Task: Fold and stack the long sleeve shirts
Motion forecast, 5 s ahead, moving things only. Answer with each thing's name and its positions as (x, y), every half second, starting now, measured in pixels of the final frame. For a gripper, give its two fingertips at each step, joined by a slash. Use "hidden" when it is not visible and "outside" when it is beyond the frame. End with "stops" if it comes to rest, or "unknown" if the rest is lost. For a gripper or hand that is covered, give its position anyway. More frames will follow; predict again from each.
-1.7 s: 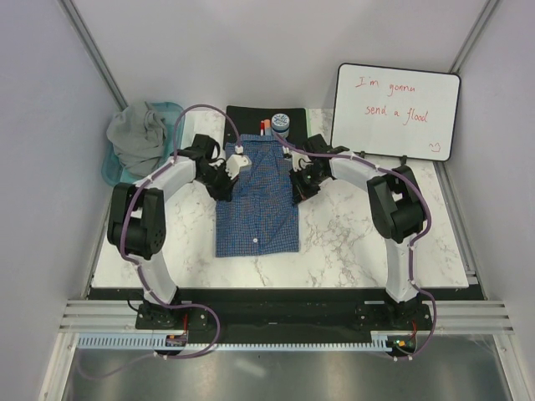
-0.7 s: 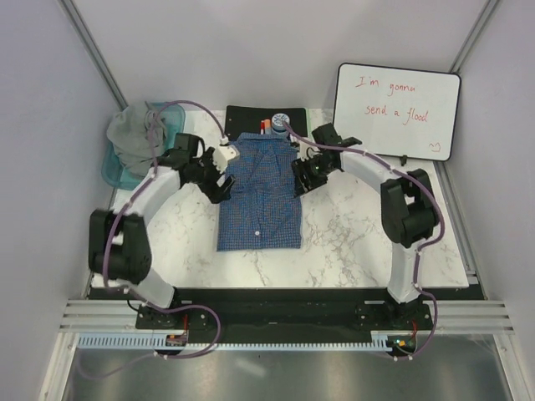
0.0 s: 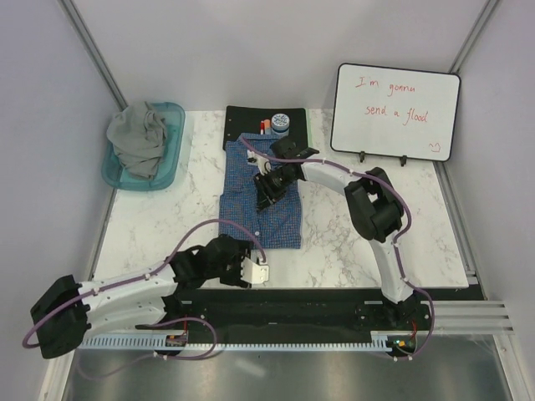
blue checked shirt: (261, 192) (265, 201) (273, 235) (278, 246) (277, 237) (276, 233) (276, 231) (276, 229) (279, 223) (278, 222) (281, 232)
robot's left gripper: (243, 244)/(243, 268) (253, 244)/(253, 245) (262, 283)/(262, 283) (269, 254)/(269, 254) (269, 209)/(269, 209) (270, 195)/(269, 201) (229, 184)/(237, 191) (234, 205)/(243, 207) (244, 201)/(244, 201) (241, 204)/(241, 204) (234, 225)/(245, 227)
robot's right gripper: (258, 211)/(261, 208) (259, 214)/(262, 212) (264, 188)/(269, 183) (277, 194)/(279, 191) (280, 205)/(280, 205) (280, 201)/(284, 198) (311, 178)/(325, 177) (303, 216)/(314, 217) (306, 205)/(307, 205) (303, 207)/(303, 207) (293, 204)/(295, 203)

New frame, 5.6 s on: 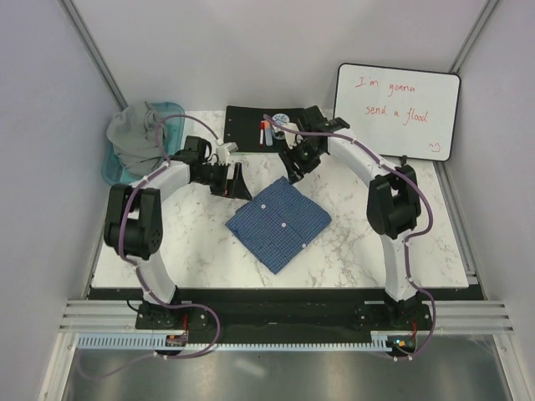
blue checked shirt: (278, 224) (278, 224) (282, 224) (269, 204) (248, 180) (260, 197) (272, 215) (275, 220) (278, 230) (278, 230) (281, 240)
robot's left gripper: (237, 196)/(251, 198) (249, 202)/(258, 200) (256, 216)/(258, 215) (250, 203)/(250, 203) (236, 152)/(236, 152) (273, 226)/(273, 226) (306, 211)/(316, 227) (249, 214)/(253, 219) (284, 262)/(287, 268) (252, 212)/(258, 217) (256, 257)/(258, 261)
robot's right gripper: (291, 183)/(300, 175) (287, 203)/(293, 199) (282, 202)/(287, 197) (288, 192)/(299, 186) (320, 174)/(332, 171) (336, 206)/(346, 209) (341, 213)/(353, 218) (320, 219)/(324, 220) (299, 186)/(306, 185) (309, 203)/(316, 200) (304, 208)/(304, 208)

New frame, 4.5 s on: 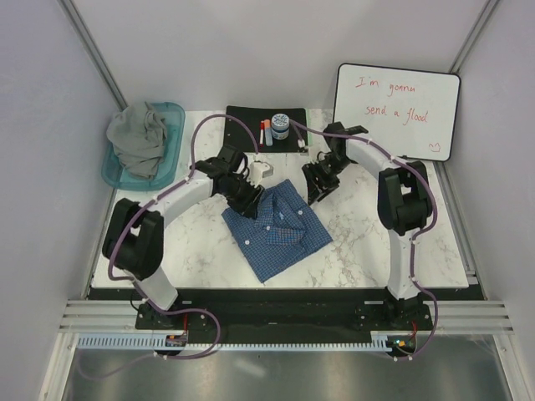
blue checked shirt: (278, 230) (281, 240) (282, 239) (282, 240) (281, 246) stops
robot's left gripper: (252, 212)/(258, 217) (256, 257)/(258, 261) (271, 220)/(276, 239) (271, 211)/(275, 229) (266, 222)/(268, 237) (264, 221)/(267, 239) (269, 217)/(273, 232) stops
robot's right gripper: (309, 203)/(316, 200) (304, 208)/(304, 208) (289, 201)/(295, 196) (284, 204)/(287, 201) (282, 213)/(285, 209) (325, 200)/(332, 199) (326, 237)/(327, 238) (321, 246)/(324, 247) (320, 250)/(323, 251) (326, 246)/(327, 246) (320, 252)/(323, 253)

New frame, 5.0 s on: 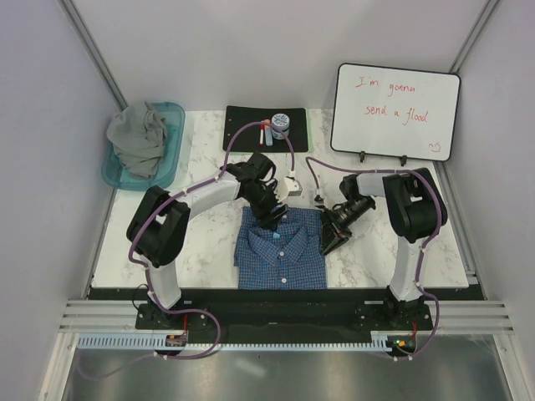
robot's left gripper: (271, 214)/(276, 229) (269, 215)/(274, 230) (269, 215)/(274, 229) (267, 217)/(267, 217) (266, 216)/(270, 228) (268, 219)/(271, 231) (267, 220)/(270, 232) (267, 228)/(267, 228) (268, 215)/(268, 215) (269, 211)/(270, 219) (282, 219)/(284, 229)
robot's right gripper: (320, 252)/(323, 253) (321, 254)/(324, 255) (321, 255)/(321, 255) (327, 248)/(327, 248) (329, 252)/(329, 252) (329, 252)/(329, 252) (329, 252)/(329, 252) (329, 252)/(329, 252) (330, 252)/(330, 252) (326, 208)/(329, 206) (298, 203)/(303, 200)

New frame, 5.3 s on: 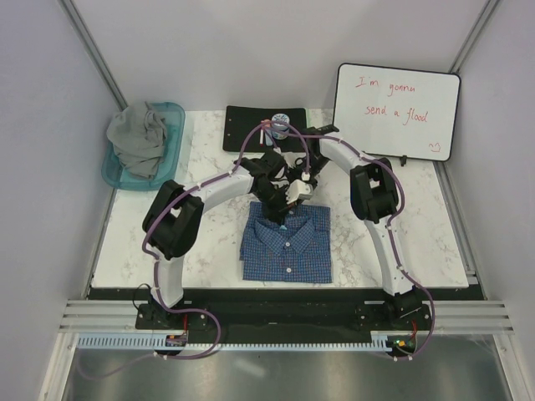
blue checked shirt: (287, 242) (286, 238) (286, 236) (286, 236) (286, 236) (285, 230) (283, 221) stops
robot's left gripper: (283, 224)/(283, 224) (287, 210)/(287, 210) (288, 207)/(288, 207) (260, 176)/(270, 192) (243, 210)/(255, 214) (250, 211)/(250, 211) (238, 192)/(250, 191) (260, 244)/(270, 237) (248, 238)/(256, 230) (257, 199)/(264, 195) (252, 197)/(262, 190)
robot's right gripper: (294, 206)/(295, 206) (295, 208)/(295, 207) (295, 208)/(295, 208) (303, 180)/(311, 174) (316, 216)/(322, 213) (311, 215)/(317, 214) (302, 188)/(311, 184) (294, 242)/(300, 246) (310, 240)/(317, 244) (309, 253)/(312, 255) (312, 248)/(316, 250)

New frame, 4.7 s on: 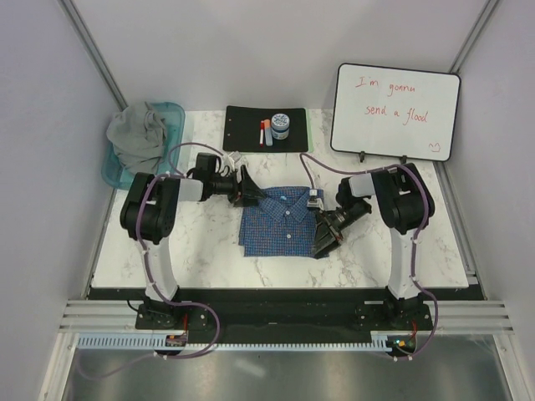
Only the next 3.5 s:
blue checked shirt: (283, 221) (283, 221) (283, 221) (279, 221) (216, 229) (165, 231) (150, 234) (150, 234)
robot's left gripper: (258, 202)/(266, 196) (244, 174)/(264, 176) (275, 189)/(294, 207) (273, 208)/(285, 228) (204, 219)/(215, 239) (157, 221)/(167, 241) (142, 220)/(150, 242) (162, 131)/(184, 151)
robot's right gripper: (311, 252)/(315, 256) (318, 231)/(326, 227) (343, 177)/(366, 163) (342, 186)/(364, 174) (343, 186)/(365, 174) (343, 181)/(365, 170) (342, 178)/(364, 167) (339, 164)/(361, 154)

